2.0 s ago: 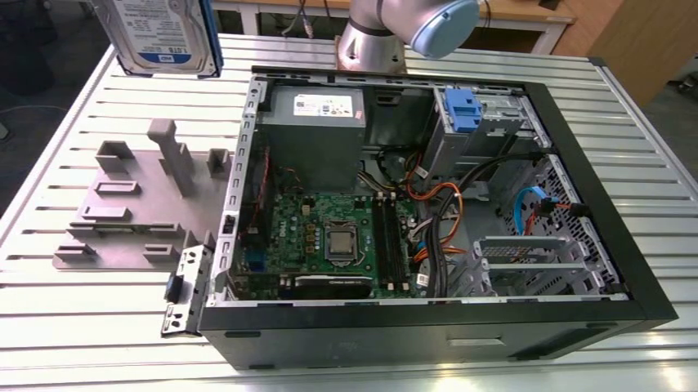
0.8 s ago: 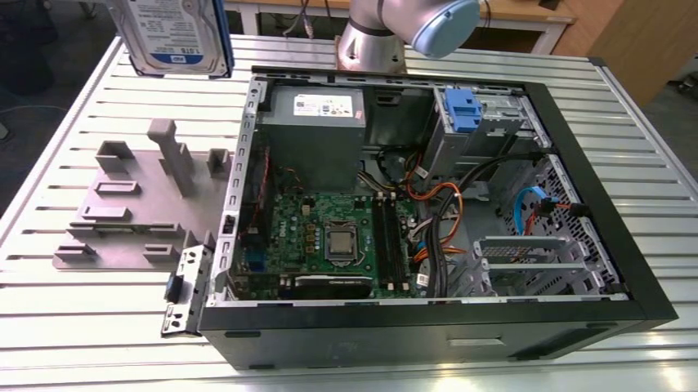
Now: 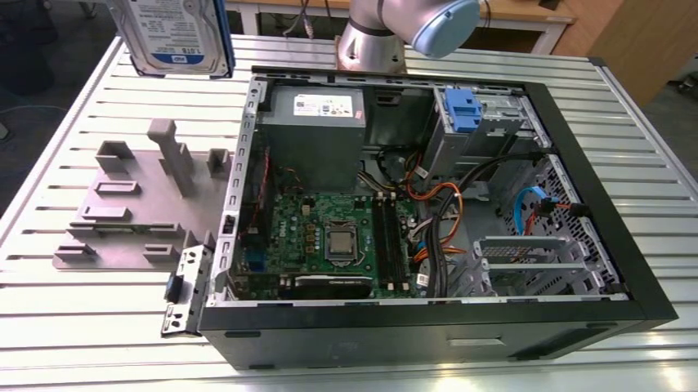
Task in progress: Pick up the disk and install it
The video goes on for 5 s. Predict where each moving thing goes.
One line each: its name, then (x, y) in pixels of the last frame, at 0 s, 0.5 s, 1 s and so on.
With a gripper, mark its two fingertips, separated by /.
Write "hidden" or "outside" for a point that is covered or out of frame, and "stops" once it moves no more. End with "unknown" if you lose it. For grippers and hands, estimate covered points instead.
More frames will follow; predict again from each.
hard disk in blue caddy: (171, 29) (170, 30) (168, 33) (172, 34) (180, 34) (190, 35) (198, 35) (205, 35) (211, 36) (218, 36) (223, 36)

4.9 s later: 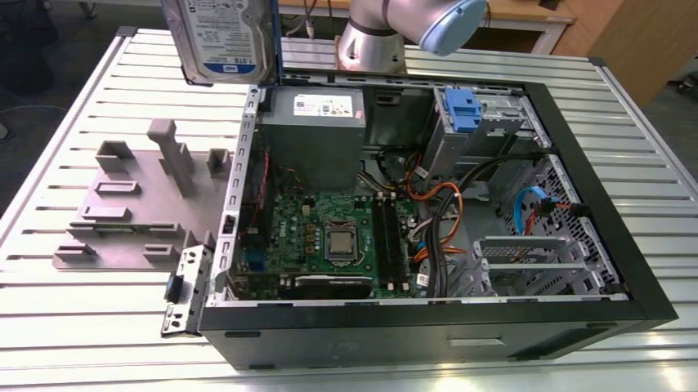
hard disk in blue caddy: (224, 36) (222, 39) (220, 42) (219, 45) (224, 46) (233, 46) (242, 47) (253, 47) (264, 48) (275, 49) (284, 49)
gripper: outside outside outside outside/(173, 2) outside/(174, 4) outside/(187, 5) outside/(199, 6) outside/(212, 7) outside/(224, 8) outside/(237, 8) outside/(247, 9)

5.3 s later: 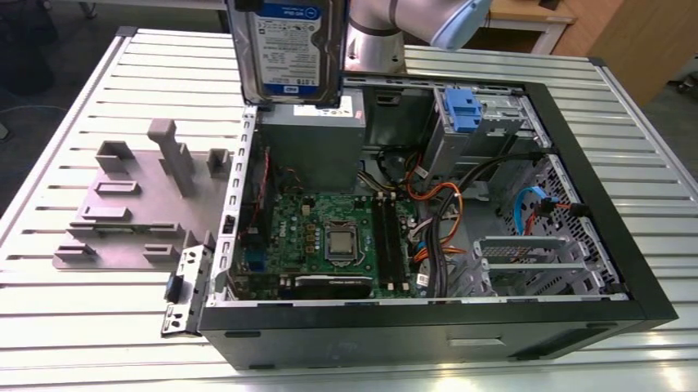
hard disk in blue caddy: (289, 49) (298, 49) (308, 49) (315, 49) (323, 49) (331, 49) (339, 50) (347, 50) (356, 50) (362, 51) (366, 52)
gripper: outside/(252, 9) outside/(262, 10) outside/(272, 11) outside/(282, 11) outside/(291, 12) outside/(300, 12) outside/(308, 13) outside/(317, 13) outside/(325, 14) outside/(333, 14) outside/(338, 15)

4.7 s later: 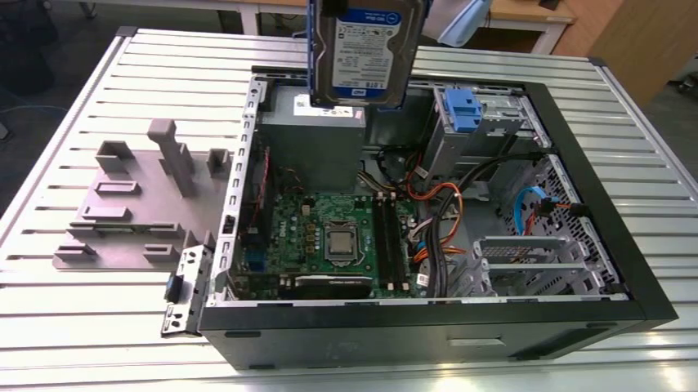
hard disk in blue caddy: (364, 51) (368, 52) (370, 53) (371, 58) (372, 61) (373, 63) (373, 63) (373, 64) (374, 67) (375, 71) (376, 75)
gripper: outside/(335, 15) (340, 0)/(340, 15) (341, 3)/(341, 18) (341, 9)/(341, 25) (342, 14)/(342, 31) (343, 15)/(342, 31) (343, 15)/(342, 31) (343, 16)/(343, 32) (343, 19)/(343, 36) (343, 24)/(343, 41) (343, 28)/(343, 46)

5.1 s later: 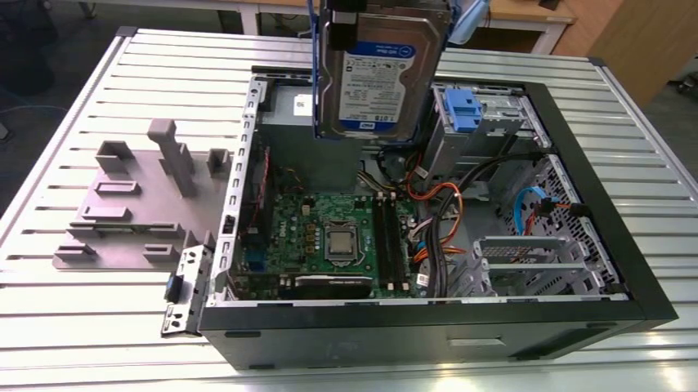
hard disk in blue caddy: (376, 76) (377, 81) (378, 85) (380, 89) (385, 93) (391, 93) (397, 94) (401, 94) (404, 95) stops
gripper: (344, 29)/(343, 47) (344, 35)/(344, 53) (344, 40)/(344, 59) (345, 44)/(344, 64) (349, 47)/(349, 66) (355, 48)/(355, 67) (359, 48)/(360, 68) (363, 49)/(364, 68) (366, 49)/(367, 68) stops

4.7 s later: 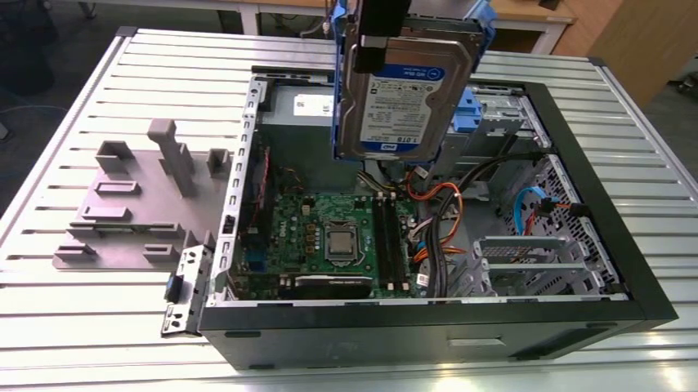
hard disk in blue caddy: (406, 95) (406, 98) (408, 102) (413, 105) (417, 108) (422, 112) (427, 114) (431, 115) (437, 118) (445, 121) (453, 124)
gripper: (368, 50)/(369, 69) (368, 52)/(369, 72) (369, 57)/(370, 78) (370, 62)/(372, 83) (376, 65)/(378, 86) (384, 66)/(386, 87) (389, 67)/(391, 88) (392, 69)/(395, 90) (395, 75)/(398, 97) (401, 79)/(405, 101) (412, 81)/(416, 103)

